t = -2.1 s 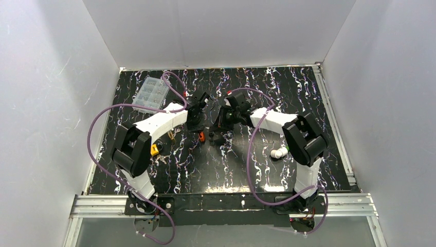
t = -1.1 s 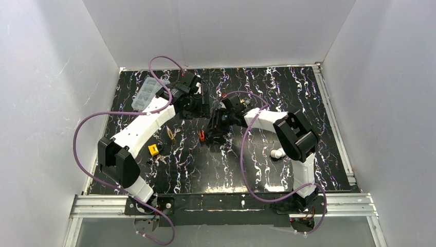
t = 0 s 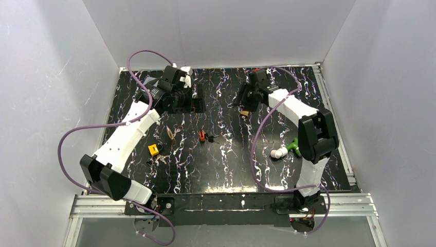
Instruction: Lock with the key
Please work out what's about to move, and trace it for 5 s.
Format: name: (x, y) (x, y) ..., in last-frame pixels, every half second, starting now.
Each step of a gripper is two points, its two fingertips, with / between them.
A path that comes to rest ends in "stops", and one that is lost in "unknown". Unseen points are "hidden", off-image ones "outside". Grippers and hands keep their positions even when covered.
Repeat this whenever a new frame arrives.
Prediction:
wide brass padlock: (244, 113) (244, 113) (244, 113) (242, 114) (235, 118) (228, 122) (233, 128) (230, 126) (228, 124) (228, 119) (230, 100)
robot's left gripper: (186, 110)/(206, 110) (187, 112)/(206, 112) (187, 113)/(207, 113) (188, 114)/(207, 114) (196, 107)/(212, 109) (213, 96)/(221, 106) (219, 106)/(217, 117) (222, 111)/(219, 119) (222, 117)/(221, 122) (222, 119)/(222, 119) (225, 96)/(225, 96)
robot's right gripper: (232, 104)/(242, 109) (242, 107)/(252, 110) (240, 110)/(250, 113) (241, 113)/(248, 114) (236, 115)/(243, 116) (229, 126)/(230, 126) (236, 134)/(233, 132) (233, 132)/(230, 130) (231, 129)/(228, 128) (230, 128)/(227, 126) (228, 109)/(229, 103)

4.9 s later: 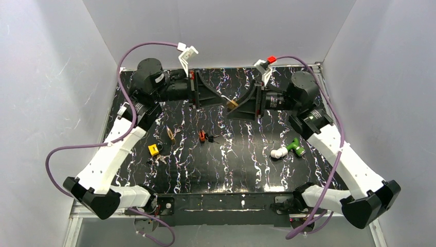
wide brass padlock: (230, 103) (229, 88) (231, 86) (230, 89) (230, 100) (229, 103) (228, 103) (228, 103) (227, 101) stops
robot's left gripper: (226, 101)/(226, 101) (223, 86)/(223, 86) (225, 83)/(225, 83) (224, 86)/(225, 87) (219, 94)/(221, 96) (221, 99)/(221, 99) (221, 99)/(221, 99) (221, 99)/(221, 99) (221, 98)/(221, 98) stops
robot's right gripper: (226, 115)/(227, 109) (234, 95)/(237, 87) (231, 91)/(233, 85) (230, 91)/(230, 91) (231, 103)/(231, 102) (230, 106)/(230, 105) (228, 107)/(228, 106) (228, 106)/(228, 106) (226, 104)/(226, 104) stops

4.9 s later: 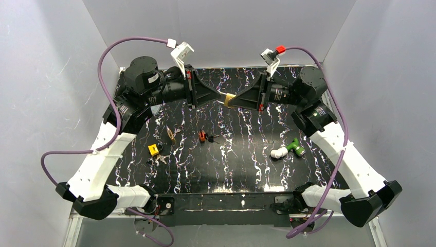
wide brass padlock: (228, 100) (228, 99) (229, 98) (229, 97) (228, 96) (227, 99) (231, 108) (233, 108) stops
robot's left gripper: (223, 96)/(223, 96) (225, 96)/(225, 96) (226, 96)/(226, 96) (227, 94)/(227, 94) (227, 94)/(227, 94) (228, 98)/(228, 98) (230, 106)/(230, 106) (232, 107)/(232, 107) (230, 103)/(230, 103) stops
robot's right gripper: (227, 102)/(227, 102) (227, 101)/(227, 101) (227, 101)/(227, 100) (227, 99)/(227, 99) (226, 98)/(226, 98) (225, 100)/(225, 100) (224, 106)/(224, 103) (240, 102)/(239, 100) (243, 107)/(241, 103) stops

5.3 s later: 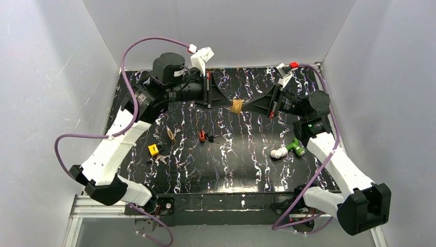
wide brass padlock: (235, 106) (223, 104) (234, 124) (235, 132) (234, 139) stops
robot's left gripper: (230, 102)/(230, 102) (219, 100)/(219, 100) (235, 122)/(235, 122) (235, 129)/(235, 129) (234, 135)/(235, 135) (230, 130)/(240, 131) (209, 116)/(225, 118) (204, 118)/(222, 120) (202, 119)/(220, 122) stops
robot's right gripper: (242, 106)/(242, 106) (246, 103)/(246, 103) (252, 115)/(252, 115) (249, 128)/(249, 128) (246, 132)/(246, 132) (243, 134)/(244, 135) (238, 132)/(246, 137) (244, 111)/(253, 117) (243, 92)/(253, 95) (246, 102)/(252, 104) (246, 105)/(251, 106)

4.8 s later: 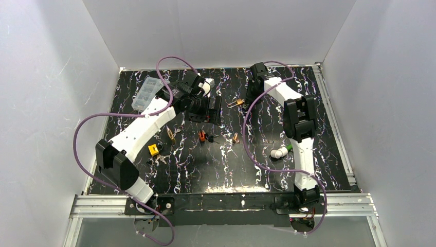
long-shackle brass padlock: (236, 104) (240, 103) (242, 103) (242, 103) (242, 103) (242, 103) (242, 103) hidden hidden (242, 106) (235, 117)
bunch of black-headed keys: (246, 104) (247, 111) (248, 117) (248, 117) (248, 117) (248, 117) (248, 117) (248, 117) (248, 117) (244, 120) (241, 137)
robot's left gripper: (203, 122)/(221, 124) (203, 122)/(220, 125) (203, 123)/(220, 125) (202, 122)/(220, 125) (202, 122)/(220, 125) (201, 122)/(219, 125) (201, 118)/(219, 121) (200, 117)/(218, 120) (199, 117)/(218, 120) (206, 112)/(222, 116) (215, 105)/(223, 116)
robot's right gripper: (245, 102)/(251, 104) (249, 113)/(253, 115) (255, 124)/(255, 124) (252, 123)/(261, 126) (249, 111)/(259, 112) (245, 107)/(255, 107) (242, 106)/(252, 104) (241, 106)/(248, 104) (244, 108)/(246, 107) (242, 106)/(246, 106) (238, 128)/(240, 126)

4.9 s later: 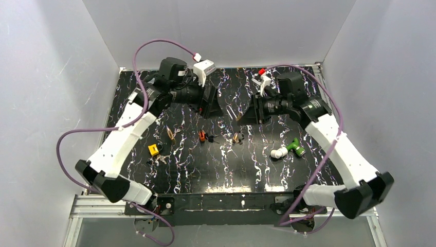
long-shackle brass padlock: (235, 114) (233, 129) (233, 127) (235, 115) (237, 103) (238, 96) (238, 96) (236, 98) (233, 100) stops
bunch of black-headed keys: (241, 135) (240, 146) (244, 149) (247, 134) (249, 120) (249, 113) (247, 116) (246, 118) stops
robot's left gripper: (212, 104)/(223, 114) (221, 114)/(223, 124) (228, 122)/(229, 126) (232, 123)/(232, 123) (235, 98)/(235, 98) (234, 91)/(234, 91) (233, 91)/(233, 91) (232, 92)/(232, 92) stops
robot's right gripper: (238, 123)/(241, 121) (238, 136)/(238, 134) (236, 136)/(237, 134) (236, 131)/(239, 124) (240, 110)/(243, 101) (240, 100)/(241, 95) (240, 101)/(240, 98) (239, 105)/(239, 102) (235, 106)/(234, 104) stops

